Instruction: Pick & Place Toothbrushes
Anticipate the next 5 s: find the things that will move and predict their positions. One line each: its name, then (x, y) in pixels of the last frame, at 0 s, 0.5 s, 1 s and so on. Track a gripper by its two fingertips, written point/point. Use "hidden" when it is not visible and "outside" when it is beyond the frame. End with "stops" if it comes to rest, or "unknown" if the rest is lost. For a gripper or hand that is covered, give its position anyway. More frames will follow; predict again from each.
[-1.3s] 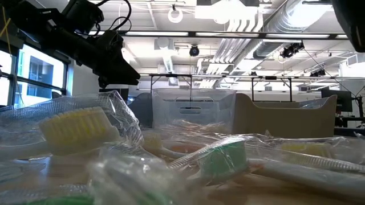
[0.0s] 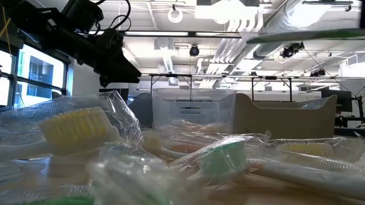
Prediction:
wrapped green toothbrush: (328, 35) (281, 41) (233, 46) (186, 52) (182, 48) (179, 45) (178, 44) (178, 44) (178, 45) (179, 45) (179, 50)
robot's left gripper: (139, 81)/(141, 75) (143, 72)/(145, 66) (144, 71)/(145, 66) (144, 72)/(145, 67) (148, 59)/(149, 53) (153, 42)/(153, 32) (166, 36)/(166, 26) (168, 35)/(168, 27) (168, 33)/(168, 30) (168, 34)/(168, 32) (168, 37)/(168, 35)
robot's right gripper: (360, 30)/(360, 30) (283, 40)/(283, 40) (229, 60)/(229, 60) (197, 55)/(197, 55) (191, 51)/(191, 51) (188, 49)/(188, 49) (188, 48)/(188, 48) (188, 49)/(188, 49) (188, 49)/(188, 49) (188, 49)/(188, 49) (191, 47)/(191, 51)

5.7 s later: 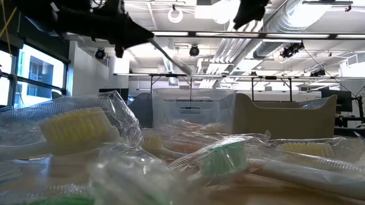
wrapped green toothbrush: (164, 54) (132, 68) (115, 87) (116, 94) (119, 102) hidden hidden hidden hidden hidden hidden
robot's left gripper: (153, 37)/(153, 35) (122, 53)/(123, 50) (113, 74)/(114, 71) (113, 86)/(116, 82) (113, 92)/(116, 83) (116, 90)/(115, 88) (125, 74)/(127, 73) (112, 85)/(113, 85) (94, 95)/(94, 95) (117, 80)/(117, 80) (136, 60)/(136, 60)
robot's right gripper: (235, 23)/(235, 29) (250, 24)/(250, 30) (250, 24)/(250, 30) (250, 24)/(250, 31) (250, 24)/(250, 31) (250, 24)/(250, 30) (246, 23)/(246, 29) stops

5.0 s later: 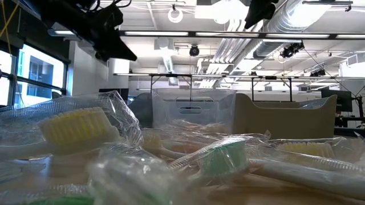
robot's right gripper: (246, 22)/(246, 28) (228, 31)/(231, 36) (237, 75)/(243, 76) (245, 98)/(251, 98) (258, 118)/(263, 117) (256, 126)/(261, 125) (258, 133)/(262, 132) (261, 134)/(264, 134) (262, 134)/(262, 133) (253, 109)/(253, 109) (228, 63)/(229, 63)

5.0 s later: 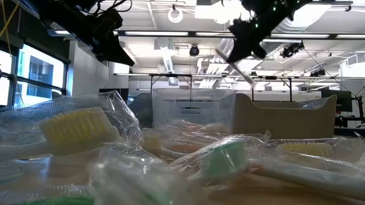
wrapped pink toothbrush: (235, 68) (217, 42) (201, 38) (184, 62) (181, 77) (180, 87) (179, 98) (179, 113) (179, 119) stops
robot's left gripper: (134, 64)/(134, 64) (133, 65)/(133, 65) (133, 65)/(133, 65) (129, 71)/(129, 71) (127, 73)/(127, 73) (127, 73)/(127, 73) (127, 73)/(127, 73) (125, 75)/(125, 75) (123, 76)/(123, 76) (123, 76)/(123, 76) (121, 75)/(121, 75)
robot's right gripper: (228, 63)/(229, 63) (212, 37)/(212, 37) (194, 27)/(194, 28) (180, 57)/(181, 58) (180, 65)/(180, 65) (179, 73)/(180, 74) (175, 74)/(182, 80) (174, 68)/(182, 75) (168, 36)/(171, 41) (169, 23)/(170, 27) (205, 27)/(205, 27)

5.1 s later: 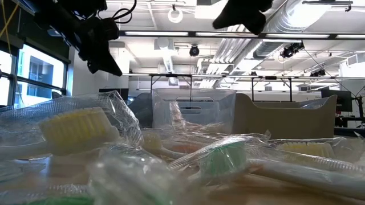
robot's left gripper: (121, 74)/(121, 74) (122, 74)/(122, 74) (121, 74)/(121, 74) (131, 67)/(131, 67) (137, 59)/(137, 59) (140, 54)/(140, 54) (131, 63)/(131, 63) (122, 71)/(122, 71) (118, 76)/(118, 76) (115, 79)/(115, 79) (115, 79)/(115, 79)
robot's right gripper: (213, 27)/(213, 27) (239, 69)/(239, 69) (231, 70)/(231, 70) (227, 69)/(227, 69) (230, 74)/(230, 74) (232, 71)/(232, 71) (234, 94)/(234, 94) (237, 105)/(237, 105) (235, 107)/(235, 107) (232, 112)/(232, 113) (236, 125)/(237, 124)

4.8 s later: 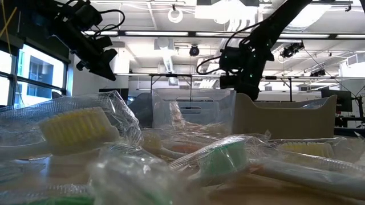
wrapped gray toothbrush: hidden hidden hidden hidden (229, 87) (245, 74) (263, 70) (278, 82) (288, 95) (291, 104) (292, 112)
robot's right gripper: (236, 121)/(236, 122) (240, 128)/(240, 128) (242, 132)/(242, 131) (233, 125)/(233, 125) (221, 93)/(221, 93) (241, 65)/(241, 65) (256, 67)/(256, 67) (276, 79)/(276, 79) (287, 101)/(287, 101) (279, 99)/(279, 99) (273, 97)/(266, 94)

